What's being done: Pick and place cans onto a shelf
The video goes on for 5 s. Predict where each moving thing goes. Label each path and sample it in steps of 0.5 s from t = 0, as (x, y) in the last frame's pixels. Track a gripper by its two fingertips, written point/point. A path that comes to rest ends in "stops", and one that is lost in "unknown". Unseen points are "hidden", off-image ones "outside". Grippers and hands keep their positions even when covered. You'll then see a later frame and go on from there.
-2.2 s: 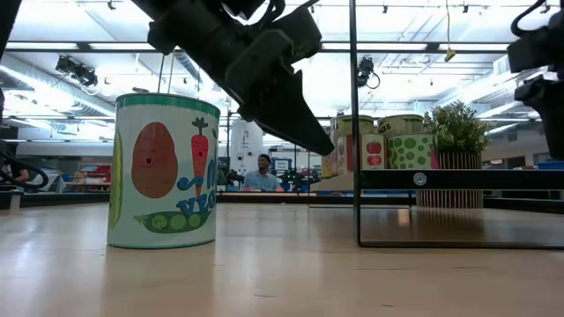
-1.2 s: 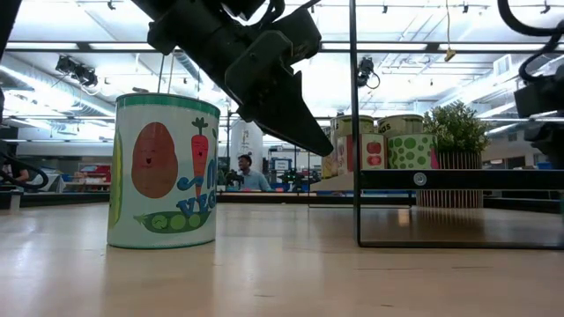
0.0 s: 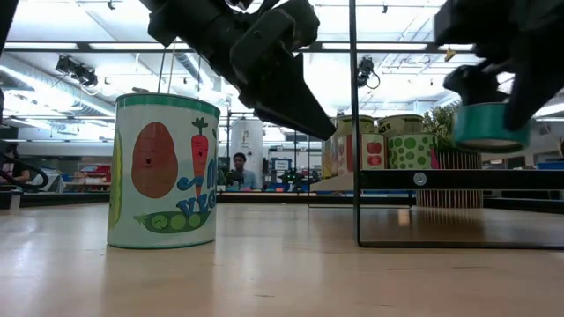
white mixed vegetables can: (164, 171) (164, 171) (164, 171) (164, 171) (164, 171) (164, 171) (178, 171) (204, 172) (243, 169) (248, 173) (259, 173)
short teal can: (491, 128) (465, 154) (457, 162) (448, 164) stops
robot's left gripper: (330, 136)/(334, 132) (328, 143)/(333, 140) (329, 141)/(334, 138) (312, 143)/(314, 138) (240, 64)/(229, 46) (112, 102)/(63, 69) (115, 178)/(64, 168) (189, 195)/(173, 193) (223, 188)/(223, 187) (236, 223)/(240, 233) (256, 210)/(270, 217)
robot's right gripper: (510, 129)/(470, 140) (474, 154)/(441, 161) (474, 128)/(443, 138) (480, 160)/(453, 155) (487, 126)/(458, 128) (476, 100)/(455, 108) stops

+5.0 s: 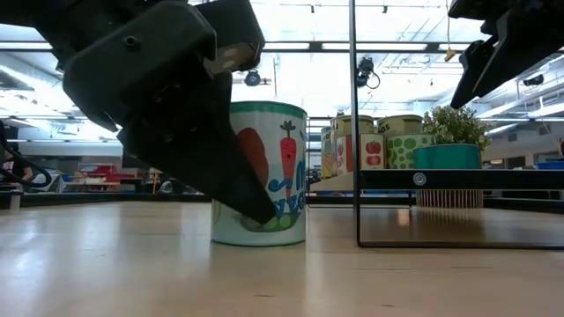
white mixed vegetables can: (260, 173) (273, 95) (345, 102) (367, 117) (391, 124) (416, 125) (438, 126) (450, 127) (462, 127) (466, 127) (470, 127)
robot's left gripper: (256, 209)/(271, 217) (267, 132)/(280, 124) (346, 130)/(356, 109) (369, 153)/(379, 136) (356, 151)/(363, 137) (343, 143)/(360, 137) (364, 142)/(394, 136) (377, 131)/(410, 118) (385, 117)/(423, 101) (386, 107)/(425, 85) (390, 97)/(429, 76)
robot's right gripper: (475, 96)/(453, 107) (478, 82)/(456, 95) (484, 93)/(462, 106) (480, 84)/(457, 100) (480, 83)/(458, 100) (480, 83)/(457, 100) (472, 62)/(448, 85) (446, 34)/(418, 62) (438, 25)/(411, 56) (434, 19)/(409, 51) (469, 57)/(445, 82)

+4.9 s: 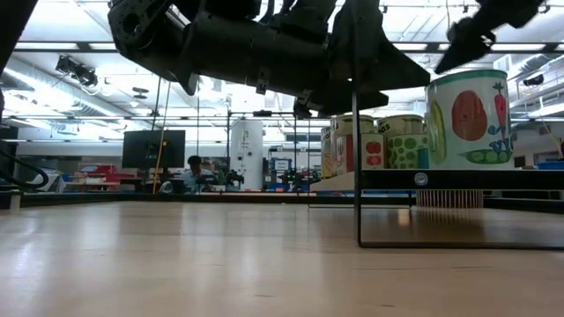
robot's left gripper: (390, 98)/(430, 76) (385, 103)/(424, 88) (378, 84)/(412, 63) (354, 56)/(376, 32) (318, 30)/(326, 16) (259, 14)/(258, 10) outside outside (141, 12)/(141, 12) outside outside
robot's right gripper: (457, 40)/(433, 70) (475, 75)/(453, 95) (472, 37)/(445, 71) (484, 3)/(448, 46) outside/(443, 36) outside/(451, 25) outside/(450, 22) outside/(439, 34) (435, 34)/(429, 58) (429, 55)/(434, 75) (433, 64)/(443, 83)

